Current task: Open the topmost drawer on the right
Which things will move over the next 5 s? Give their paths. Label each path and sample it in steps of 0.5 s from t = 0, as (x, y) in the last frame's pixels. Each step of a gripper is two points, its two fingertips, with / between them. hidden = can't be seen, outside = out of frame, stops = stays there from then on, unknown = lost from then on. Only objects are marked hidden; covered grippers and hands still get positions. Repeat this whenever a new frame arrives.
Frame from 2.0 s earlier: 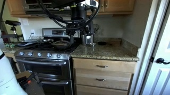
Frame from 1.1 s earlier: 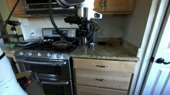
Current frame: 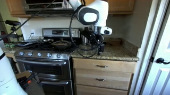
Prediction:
gripper: (99, 55)/(93, 50) (98, 59)/(94, 53) (101, 63)/(99, 57) (104, 66)/(103, 60) (104, 66)/(104, 60) (105, 66)/(105, 60) (105, 65)/(105, 60) (103, 69)/(101, 64) (105, 70)/(102, 64) (104, 71)/(102, 65) (103, 71)/(102, 65)

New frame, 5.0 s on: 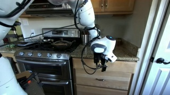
wooden drawer with metal handle: (104, 66) (104, 66) (104, 66) (104, 66) (104, 66) (104, 66) (104, 66) (104, 66) (104, 67) (105, 69) (106, 72)
gripper: (103, 71)/(102, 65) (103, 72)/(102, 65) (103, 73)/(102, 66) (103, 74)/(102, 67) (103, 74)/(103, 67) (103, 74)/(103, 67) (104, 74)/(103, 67) (104, 75)/(103, 68) (104, 76)/(103, 69) (104, 81)/(104, 73) (104, 88)/(104, 78)

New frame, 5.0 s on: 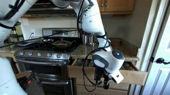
wooden drawer with metal handle: (106, 72) (107, 74) (107, 74) stops
gripper: (104, 88)/(104, 78) (104, 94)/(105, 82) outside/(104, 83) (104, 92)/(103, 80) (101, 86)/(100, 75) (103, 74)/(103, 64) (102, 74)/(102, 66) (106, 81)/(106, 73) (107, 81)/(106, 74) (107, 82)/(106, 74) (108, 85)/(107, 77)

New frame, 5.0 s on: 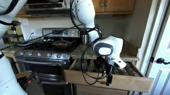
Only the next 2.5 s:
wooden drawer with metal handle: (108, 75) (108, 78) (109, 83) (109, 85) stops
gripper: (108, 85)/(107, 77) (108, 91)/(107, 81) outside/(109, 92) outside/(112, 92) outside/(112, 81) (113, 92)/(110, 77)

